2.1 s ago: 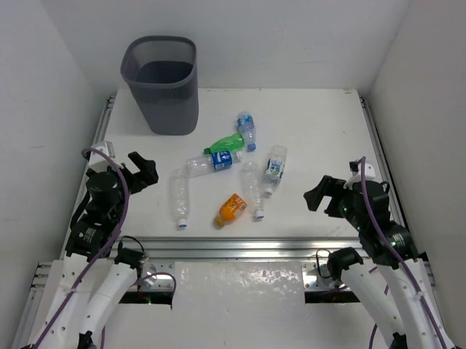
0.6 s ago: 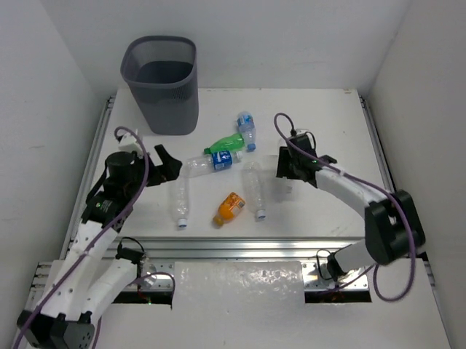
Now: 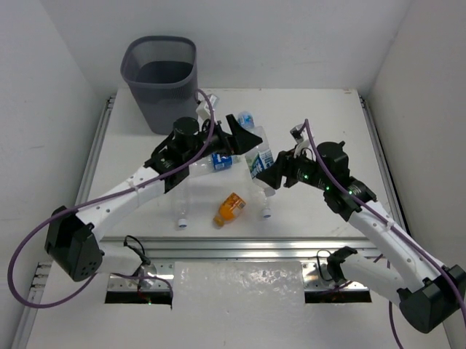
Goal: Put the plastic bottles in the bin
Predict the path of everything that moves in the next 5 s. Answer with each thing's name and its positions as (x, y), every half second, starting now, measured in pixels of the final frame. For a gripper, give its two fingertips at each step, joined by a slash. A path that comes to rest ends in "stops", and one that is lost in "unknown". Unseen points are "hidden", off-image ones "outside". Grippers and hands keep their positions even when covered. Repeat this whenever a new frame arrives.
clear bottle with white, green and blue label: (260, 160) (241, 120) (205, 98) (170, 96) hidden hidden hidden hidden hidden hidden hidden
clear unlabelled bottle: (259, 188) (256, 189) (256, 189) (256, 188) (257, 179) (259, 165) (251, 157) (212, 111) (162, 52) (166, 73) hidden
robot's left gripper: (246, 141)/(263, 140) (254, 122)/(265, 121) (127, 17)/(138, 6) (122, 34)/(142, 14) (158, 120)/(177, 111) (196, 155)/(213, 152) (249, 155)/(258, 160) (213, 82)/(222, 80) (139, 35)/(165, 22) (108, 58)/(137, 40) (141, 146)/(165, 136)
robot's right gripper: (259, 173)/(269, 168) (262, 168)/(281, 161) (284, 180)/(308, 179) (264, 195)/(286, 193) (250, 187)/(269, 185) (264, 187)/(275, 185) (248, 181)/(254, 175) (258, 179)/(275, 173) (264, 198)/(284, 196) (247, 204)/(269, 207) (220, 202)/(243, 209)

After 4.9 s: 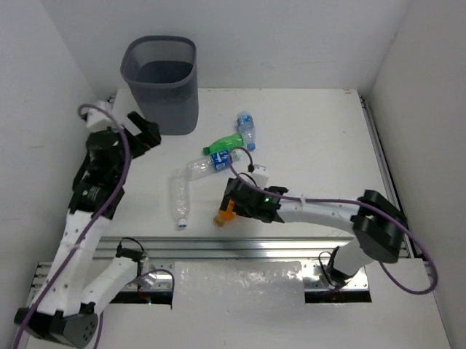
orange bottle: (230, 209) (234, 212) (237, 201) (239, 187) (183, 82) (157, 87) (164, 91) stops
small bottle with light blue label and blue cap: (247, 131) (247, 131) (247, 131) (247, 131) (247, 131) (247, 131) (246, 131) (256, 139) (257, 164) (229, 138) (186, 78)
robot's left gripper: (132, 135)/(157, 123) (153, 153)/(176, 147) (221, 184)/(233, 191) (241, 188)/(249, 193) (170, 67)/(185, 59) (145, 58)/(169, 45) (115, 108)/(138, 100) (158, 142)/(180, 139) (238, 158)/(252, 159) (259, 149)/(262, 150) (150, 44)/(158, 39)
robot's right gripper: (224, 203)/(248, 209) (227, 207)/(240, 209) (232, 210)/(240, 197) (232, 210)/(245, 187) (257, 207)/(277, 189) (271, 184)/(295, 179) (247, 123)/(264, 121) (259, 142)/(265, 141) (251, 171)/(255, 166) (249, 181)/(257, 167) (269, 176)/(290, 173)

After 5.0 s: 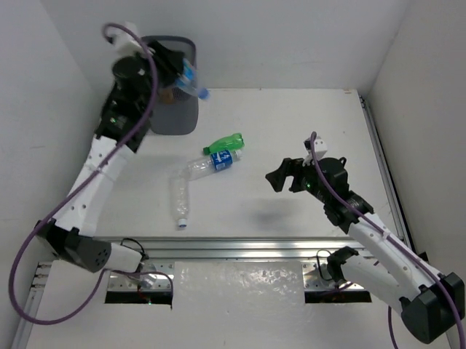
small bottle with light blue label and blue cap: (186, 79) (182, 77) (172, 81) (172, 81) (172, 81) (172, 81) (172, 81) (172, 84) (173, 88) (175, 92) (175, 93)
clear unlabelled bottle: (180, 198) (180, 198) (180, 198) (180, 198) (179, 196) (167, 178) (153, 97) (150, 54) (154, 81) hidden hidden
robot's left gripper: (173, 57)/(182, 53) (139, 50)/(160, 36) (108, 109)/(132, 92) (162, 198)/(186, 189) (174, 198)/(187, 193) (164, 193)/(175, 187) (143, 116)/(155, 109) (130, 33)/(153, 21) (112, 59)/(139, 43) (125, 162)/(151, 150) (130, 168)/(155, 158)
robot's right gripper: (267, 175)/(288, 171) (263, 184)/(284, 183) (236, 171)/(257, 172) (248, 184)/(270, 184) (255, 189)/(276, 187) (257, 190)/(278, 187) (260, 187)/(281, 185) (266, 187)/(287, 185) (251, 169)/(272, 173) (215, 147)/(235, 160) (212, 157)/(230, 171)

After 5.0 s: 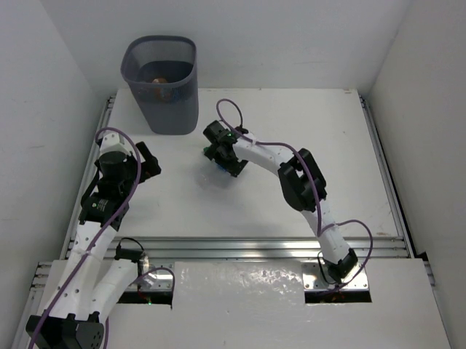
clear bottle with dark blue label: (221, 167) (245, 184) (242, 171) (237, 149) (160, 56) (169, 81) (173, 81) stops
green bottle: (225, 145) (224, 144) (224, 144) (224, 144) (224, 144) (224, 144) (225, 145) (230, 153) (236, 183) (238, 188) (198, 106)
robot's left gripper: (130, 168)/(155, 158) (160, 165)/(181, 160) (228, 176)/(242, 180) (232, 146)/(241, 145) (137, 41)/(147, 34) (139, 61)/(163, 47) (107, 112)/(132, 95) (130, 145)/(156, 135) (205, 168)/(220, 167) (243, 176)/(249, 179) (163, 70)/(177, 62)
robot's right gripper: (214, 159)/(232, 173) (254, 198)/(259, 200) (235, 191)/(242, 185) (241, 183)/(259, 171) (275, 186)/(300, 185) (260, 171)/(283, 175) (219, 125)/(240, 136) (228, 144)/(236, 147) (227, 188)/(235, 181) (230, 201)/(233, 185) (266, 183)/(288, 176)

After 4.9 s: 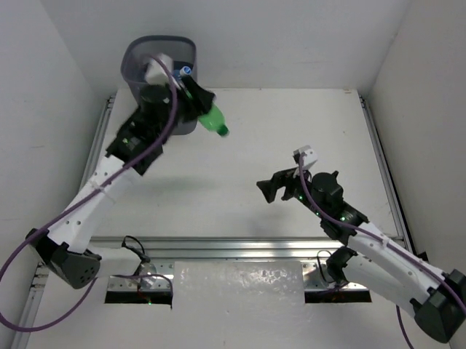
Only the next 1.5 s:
green bottle: (207, 113) (170, 82) (158, 79) (157, 80)
robot's left gripper: (196, 98)/(210, 93) (128, 30)/(152, 13) (110, 61)/(138, 45) (127, 164)/(153, 158)
robot's right gripper: (258, 182)/(279, 172) (273, 192)/(296, 186) (288, 189)/(313, 184) (313, 194)/(341, 190)

